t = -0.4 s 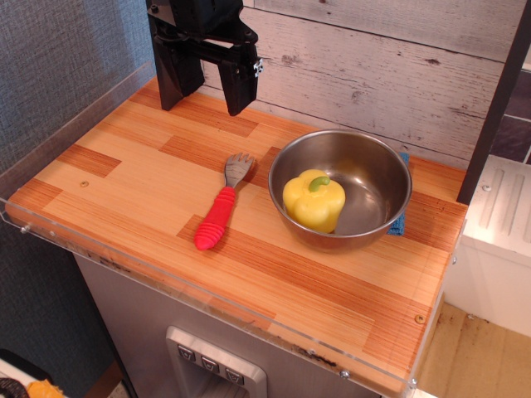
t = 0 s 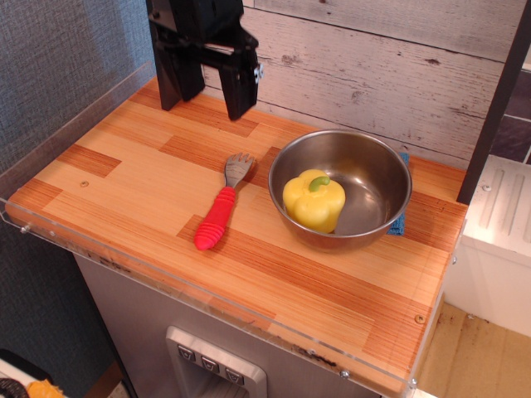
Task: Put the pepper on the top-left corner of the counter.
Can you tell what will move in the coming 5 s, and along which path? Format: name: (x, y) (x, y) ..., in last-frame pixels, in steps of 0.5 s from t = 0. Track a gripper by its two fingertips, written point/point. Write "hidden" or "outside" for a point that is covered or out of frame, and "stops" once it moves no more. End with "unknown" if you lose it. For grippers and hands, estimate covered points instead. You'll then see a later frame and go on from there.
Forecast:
yellow bell pepper: (314, 201) (314, 201) (314, 201) (314, 201) (326, 208) (329, 211) (319, 208) (311, 196) (308, 200) stops
black robot gripper: (189, 97)/(236, 117) (231, 119)/(276, 147) (272, 141)/(316, 177) (304, 161)/(346, 203) (304, 179)/(345, 222) (307, 186)/(345, 225) (304, 179)/(335, 210) (303, 146)/(318, 157) (298, 135)/(308, 140) (299, 134)/(332, 164) (294, 144)/(332, 181)

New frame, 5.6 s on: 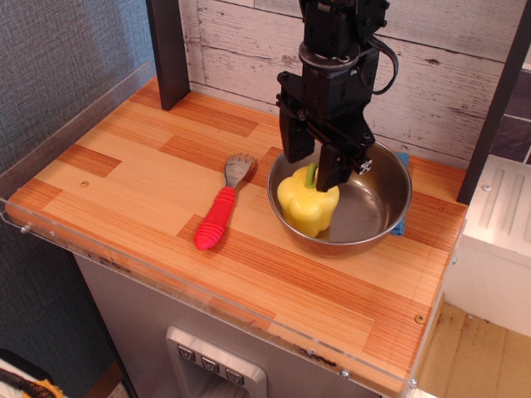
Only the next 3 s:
yellow bell pepper: (309, 201) (307, 201) (300, 183) (237, 88) (186, 86) (173, 112) (171, 122)
steel bowl: (339, 195) (338, 194) (339, 194) (322, 188) stops
black robot gripper: (297, 158)/(324, 189) (302, 174)/(316, 186) (295, 154)/(306, 163) (225, 56)/(237, 62) (178, 56)/(188, 61) (164, 84)/(177, 89) (154, 79)/(186, 89)

